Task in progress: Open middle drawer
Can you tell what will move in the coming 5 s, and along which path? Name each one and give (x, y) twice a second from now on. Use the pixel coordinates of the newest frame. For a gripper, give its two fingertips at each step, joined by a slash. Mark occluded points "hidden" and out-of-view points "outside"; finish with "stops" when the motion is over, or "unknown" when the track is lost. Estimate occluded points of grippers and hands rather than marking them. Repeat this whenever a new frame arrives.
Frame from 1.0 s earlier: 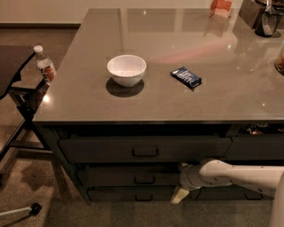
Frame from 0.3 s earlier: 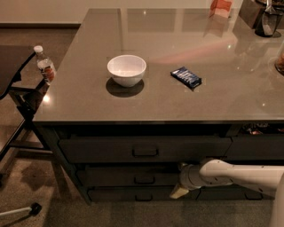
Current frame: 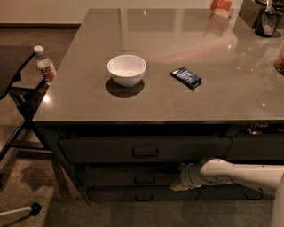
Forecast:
dark gray drawer with metal handle: (142, 176) (142, 179) (142, 180) (142, 181) (142, 180) (142, 178) (142, 180) (142, 182) stops
robot gripper: (170, 188)/(178, 165) (171, 187)/(176, 169) (171, 188)/(175, 172) (172, 189)/(174, 173) (171, 188)/(174, 171) (172, 195)/(177, 166) (173, 200)/(178, 169) (173, 195)/(176, 175) (173, 195)/(176, 178) stops

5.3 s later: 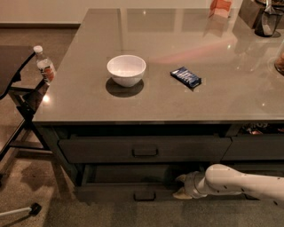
dark gray drawer with metal handle: (142, 184) (142, 186) (142, 188) (142, 188) (142, 188) (142, 188) (142, 186) (142, 189) (142, 192) (142, 194) (142, 194)
robot gripper: (173, 195)/(176, 179) (173, 201)/(176, 184) (174, 204)/(177, 187) (174, 204)/(177, 187) (175, 204)/(177, 188) (175, 206)/(179, 184) (177, 212)/(183, 175) (178, 210)/(182, 186) (179, 212)/(182, 193) (180, 216)/(183, 198) (181, 217)/(183, 200)

